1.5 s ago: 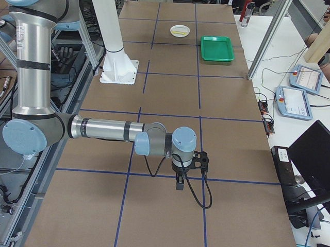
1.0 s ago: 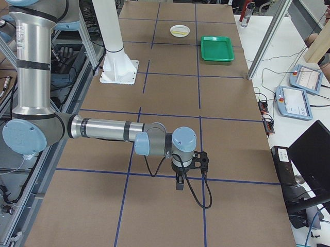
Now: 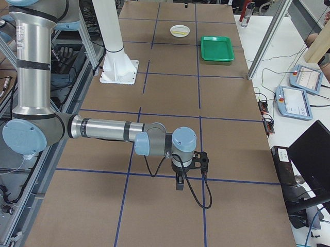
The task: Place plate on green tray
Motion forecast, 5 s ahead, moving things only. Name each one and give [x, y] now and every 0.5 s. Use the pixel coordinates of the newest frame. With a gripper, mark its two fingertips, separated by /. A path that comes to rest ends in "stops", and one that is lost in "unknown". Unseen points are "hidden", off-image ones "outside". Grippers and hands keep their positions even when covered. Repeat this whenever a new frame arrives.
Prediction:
white plate with yellow utensil: [180, 31] [180, 31] [180, 31] [180, 31] [180, 31] [180, 31] [178, 31] [178, 29] [181, 25] [195, 29] [206, 34]
robot's left gripper: [185, 9]/[185, 13] [182, 21]/[181, 25] [181, 25]/[180, 29] [180, 27]/[179, 30] [180, 28]/[179, 30] [180, 28]/[179, 30] [179, 29]/[179, 29] [177, 25]/[177, 25] [182, 23]/[182, 23] [195, 26]/[195, 26] [204, 36]/[204, 36]

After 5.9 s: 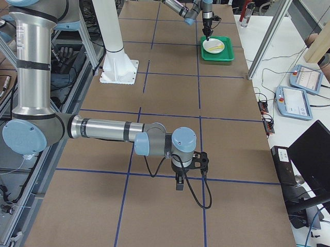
robot's left gripper: [206, 43]/[206, 43] [204, 42]/[208, 43] [203, 35]/[208, 36] [201, 21]/[204, 23] [199, 3]/[198, 8] outside/[187, 2] outside/[182, 2] stops

